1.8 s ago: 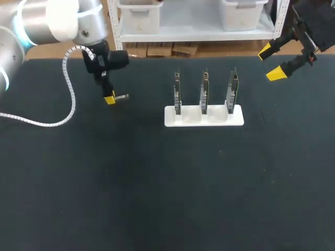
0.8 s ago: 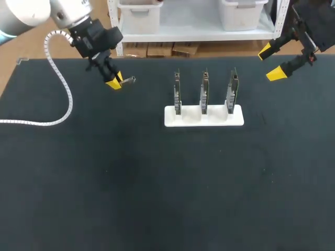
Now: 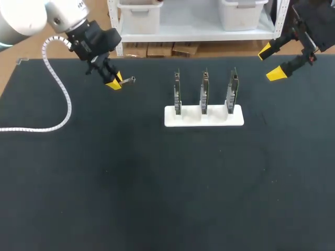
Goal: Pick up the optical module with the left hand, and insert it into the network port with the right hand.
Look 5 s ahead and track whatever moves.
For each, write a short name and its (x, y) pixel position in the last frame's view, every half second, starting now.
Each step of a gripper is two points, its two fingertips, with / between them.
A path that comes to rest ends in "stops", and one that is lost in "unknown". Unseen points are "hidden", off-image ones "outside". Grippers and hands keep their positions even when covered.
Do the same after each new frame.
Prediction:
silver optical module: (126, 81) (139, 73) (163, 47) (167, 44) (169, 43) (187, 35) (211, 44) (229, 47) (234, 51) stops
robot's left gripper: (120, 85)/(119, 87) (131, 77)/(130, 79) (155, 49)/(153, 52) (162, 44)/(160, 48) (162, 44)/(160, 48) (181, 33)/(180, 37) (204, 50)/(203, 54) (220, 52)/(220, 57) (228, 58)/(228, 63) (229, 55)/(229, 60) (236, 56)/(237, 60)

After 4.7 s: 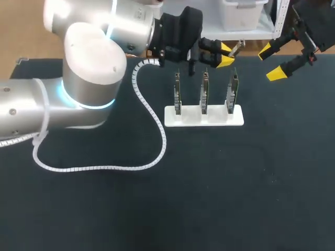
silver optical module: (237, 49) (234, 54) (231, 59) (239, 48) (243, 45) (247, 47) (247, 49) stops
robot's left gripper: (231, 55)/(231, 60) (237, 55)/(238, 59) (229, 65)/(231, 69) (238, 56)/(239, 60) (242, 51)/(243, 54) (245, 58)/(245, 62) stops
robot's right gripper: (268, 76)/(260, 58) (268, 76)/(260, 57) (268, 76)/(260, 57) (268, 76)/(260, 57) (268, 76)/(260, 57) (268, 76)/(260, 57) (268, 76)/(260, 57) (268, 76)/(260, 57) (268, 76)/(260, 57) (267, 53)/(258, 29) (254, 55)/(247, 33)

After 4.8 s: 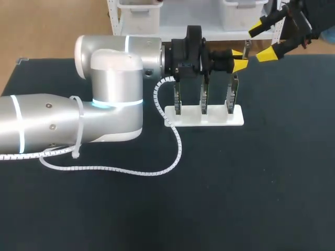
robot's left gripper: (245, 59)/(246, 62) (245, 59)/(246, 62) (245, 59)/(246, 62) (245, 59)/(246, 62) (245, 59)/(246, 62) (245, 59)/(246, 62) (244, 58)/(245, 61) (243, 50)/(248, 71) (235, 43)/(240, 67) (220, 45)/(223, 68) (213, 44)/(216, 66)
robot's right gripper: (257, 56)/(249, 35) (251, 57)/(243, 33) (246, 56)/(238, 33) (245, 55)/(237, 33) (245, 55)/(237, 33) (244, 51)/(237, 35) (241, 45)/(240, 41) stops

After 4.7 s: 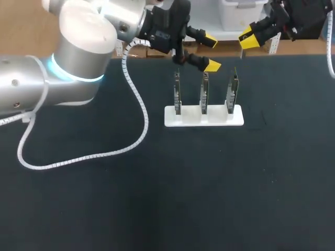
silver optical module: (244, 49) (241, 51) (239, 54) (237, 58) (237, 64) (237, 69) (238, 69) (236, 69) (235, 70) (236, 66) (237, 70)
robot's right gripper: (241, 44)/(240, 41) (241, 44)/(240, 41) (240, 44)/(238, 41) (238, 55)/(236, 52) (237, 62)/(236, 59) (236, 65)/(234, 62) (235, 64)/(234, 61) (235, 66)/(234, 63) (232, 64)/(232, 61) (235, 60)/(234, 57) (234, 64)/(233, 61)

